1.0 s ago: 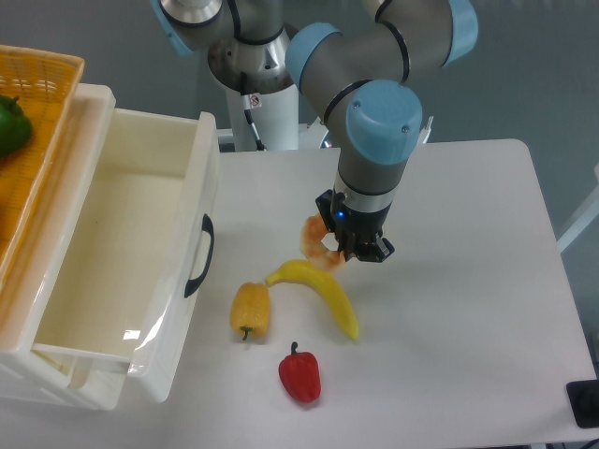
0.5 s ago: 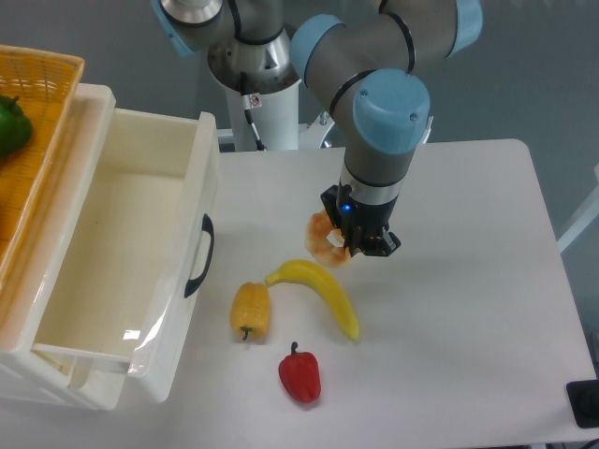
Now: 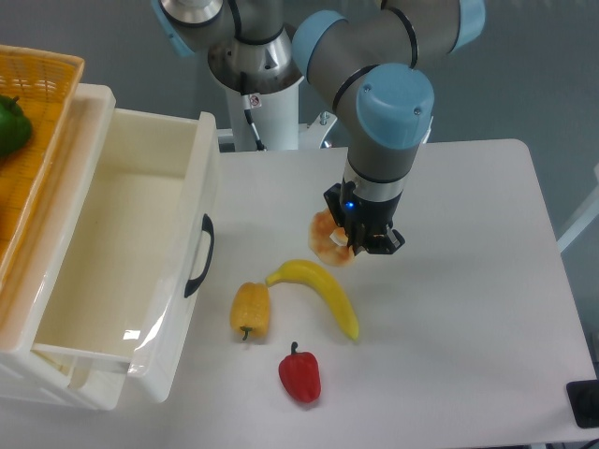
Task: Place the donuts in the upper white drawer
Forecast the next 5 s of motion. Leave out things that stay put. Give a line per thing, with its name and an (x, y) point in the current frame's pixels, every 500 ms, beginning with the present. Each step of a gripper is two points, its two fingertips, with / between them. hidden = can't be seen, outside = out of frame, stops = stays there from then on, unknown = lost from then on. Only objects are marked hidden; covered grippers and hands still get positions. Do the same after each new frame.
ring donut: (333, 238) (330, 238) (305, 237) (275, 232) (231, 218) (187, 203) (155, 201) (126, 203) (113, 205) (120, 210) (116, 283)
gripper: (358, 251)/(352, 245) (356, 251)/(350, 246) (338, 248)/(332, 244) (305, 249)/(298, 246) (278, 244)/(271, 241) (224, 215)/(216, 213) (162, 209)/(153, 206) (165, 219)/(140, 209) (161, 226)/(128, 211) (167, 232)/(130, 215) (178, 232)/(136, 213)

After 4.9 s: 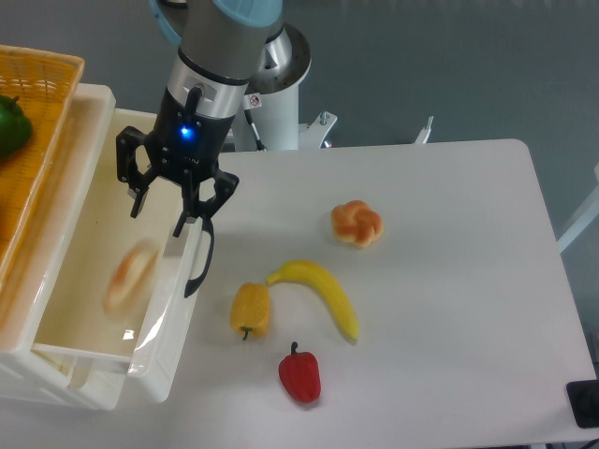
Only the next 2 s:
ring donut: (131, 277) (65, 305) (77, 315) stops
gripper: (178, 233)/(137, 214) (177, 233)/(135, 214) (200, 248)/(144, 221) (253, 259)/(190, 231) (318, 261)/(259, 234)

